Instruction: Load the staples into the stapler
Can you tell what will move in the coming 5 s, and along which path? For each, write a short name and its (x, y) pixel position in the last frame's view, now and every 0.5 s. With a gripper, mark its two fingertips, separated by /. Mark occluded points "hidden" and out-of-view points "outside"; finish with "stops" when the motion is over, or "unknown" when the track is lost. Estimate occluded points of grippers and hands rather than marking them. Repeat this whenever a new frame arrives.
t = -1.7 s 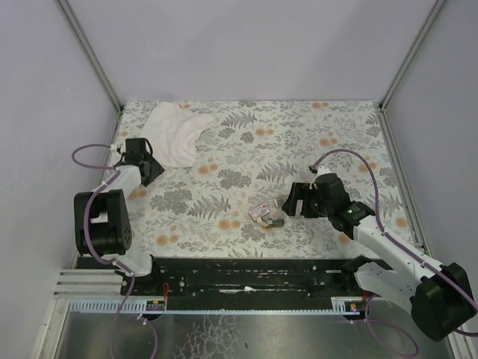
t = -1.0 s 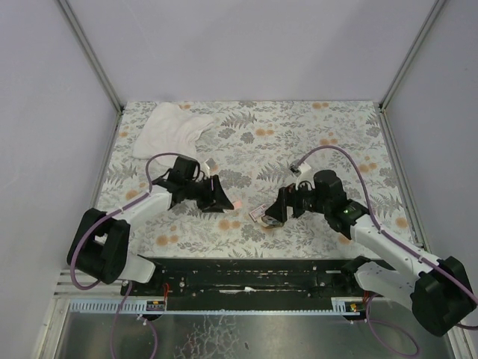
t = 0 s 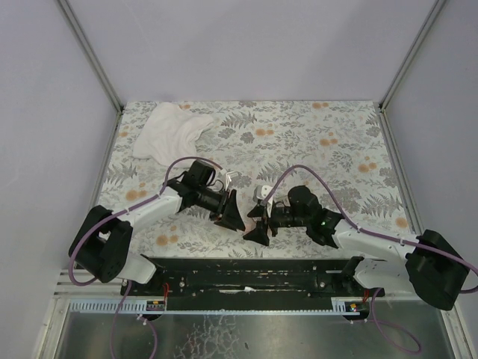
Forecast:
small pink stapler: (244, 227) (248, 224) (251, 222) (253, 220) (254, 220) (254, 219) (254, 212) (255, 202) (249, 191) hidden hidden
robot's left gripper: (242, 230)/(246, 229) (241, 229)/(250, 226) (240, 220)/(246, 217) (241, 221)/(244, 219) (243, 222)/(246, 219) (248, 223)/(250, 221) (251, 224)/(252, 223) (253, 219)/(253, 219) (241, 189)/(241, 189) (236, 194)/(236, 194) (237, 195)/(237, 195)
robot's right gripper: (243, 237)/(247, 217) (244, 230)/(245, 226) (253, 227)/(255, 222) (250, 222)/(253, 217) (250, 221)/(252, 216) (251, 222)/(253, 217) (252, 224)/(255, 219) (253, 221)/(264, 206) (246, 195)/(265, 187) (244, 196)/(263, 191) (239, 194)/(255, 190)

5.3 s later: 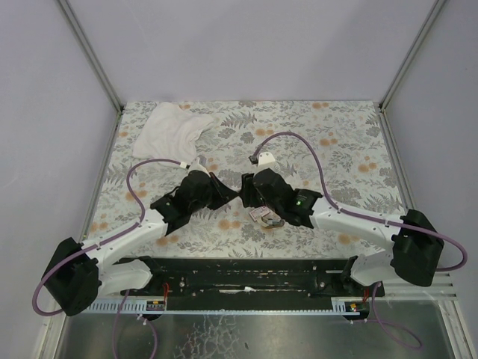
robot's left gripper: (238, 194)/(238, 194) (236, 193)/(236, 193) (233, 194)/(233, 194) (236, 189)/(236, 189) (241, 196)/(241, 196) (239, 197)/(241, 196) (237, 200)/(239, 198) (234, 201)/(235, 201) (234, 201)/(237, 199) (224, 208)/(231, 202) (207, 202)/(224, 194)
robot's right gripper: (241, 192)/(253, 189) (256, 185)/(265, 185) (260, 188)/(275, 189) (270, 178)/(289, 180) (272, 186)/(290, 187) (274, 186)/(293, 187) (277, 187)/(295, 188) (278, 187)/(297, 189) (278, 190)/(298, 192) (280, 193)/(300, 194) (280, 194)/(302, 195)

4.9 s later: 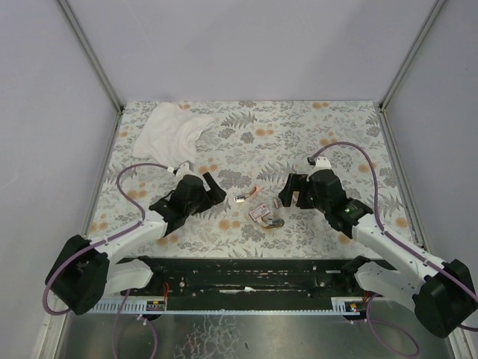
robot's left gripper: (208, 202)/(226, 193) (199, 160)/(221, 154) (182, 150)/(206, 146) (177, 149)/(202, 145) (177, 149)/(201, 145) (177, 152)/(201, 147) (203, 167)/(220, 163) (241, 184)/(247, 183) (255, 183)/(259, 184) (240, 184)/(253, 184) (235, 198)/(248, 199)
robot's right gripper: (280, 194)/(302, 194) (285, 197)/(299, 197) (285, 194)/(291, 194) (285, 197)/(288, 196) (286, 198)/(287, 197) (289, 194)/(289, 194) (283, 191)/(283, 191) (266, 176)/(266, 176) (264, 176)/(264, 176) (273, 190)/(278, 189) (265, 195)/(273, 193)

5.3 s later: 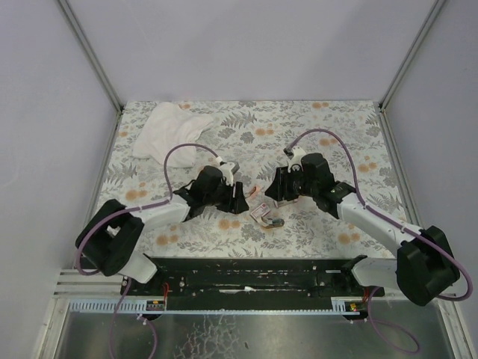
small pink stapler: (247, 195) (247, 195) (247, 195) (247, 195) (247, 195) (249, 195) (249, 195) (248, 195) (247, 196) (244, 197) (240, 208)
robot's left gripper: (240, 204)/(249, 207) (244, 202)/(253, 206) (248, 204)/(255, 208) (247, 207)/(251, 209) (248, 206)/(251, 208) (248, 207)/(250, 208) (248, 207)/(249, 208) (244, 202)/(246, 203) (237, 190)/(239, 190) (237, 190)/(239, 191) (234, 202)/(236, 203)
robot's right gripper: (265, 193)/(273, 191) (267, 193)/(276, 191) (268, 194)/(277, 192) (268, 195)/(278, 193) (269, 194)/(278, 192) (270, 194)/(279, 191) (270, 195)/(280, 193) (267, 192)/(280, 192) (251, 190)/(264, 190) (251, 188)/(254, 188) (244, 198)/(247, 197)

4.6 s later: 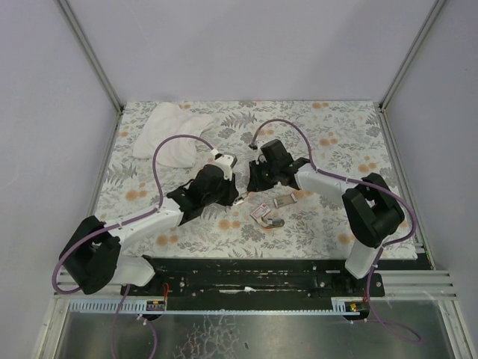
small pink stapler: (243, 197) (240, 209) stops
robot's left gripper: (237, 192)/(238, 193) (234, 205)/(235, 206) (238, 205)/(239, 206) (238, 207)/(239, 208) (238, 209)/(239, 210) (238, 208)/(240, 209) (239, 208)/(240, 208) (238, 207)/(242, 209) (235, 205)/(243, 210) (234, 200)/(246, 207) (225, 197)/(243, 198)
robot's right gripper: (249, 189)/(252, 188) (244, 200)/(248, 198) (247, 195)/(258, 189) (258, 189)/(271, 185) (260, 189)/(272, 184) (261, 189)/(273, 185) (262, 189)/(274, 185) (263, 189)/(275, 184) (263, 188)/(275, 184) (266, 188)/(278, 184) (282, 201)/(293, 199)

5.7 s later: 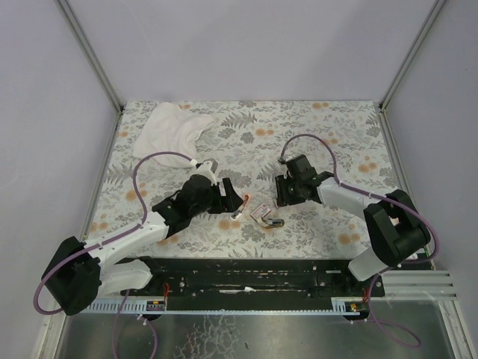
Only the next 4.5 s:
small grey and beige stapler: (272, 222) (272, 222) (272, 222) (272, 222) (272, 222) (272, 222) (272, 222) (282, 223) (286, 223) (286, 223)
robot's left gripper: (226, 201)/(243, 201) (225, 201)/(243, 201) (225, 201)/(242, 200) (224, 201)/(241, 200) (234, 199)/(250, 203) (247, 211)/(257, 213) (257, 219)/(267, 221) (275, 212)/(279, 213) (271, 208)/(282, 212) (259, 214)/(271, 217)
robot's right gripper: (278, 203)/(287, 202) (277, 204)/(285, 203) (279, 202)/(283, 201) (280, 196)/(284, 195) (274, 196)/(277, 196) (272, 200)/(281, 199) (276, 204)/(287, 203) (282, 199)/(293, 198) (286, 198)/(299, 197) (286, 199)/(299, 198)

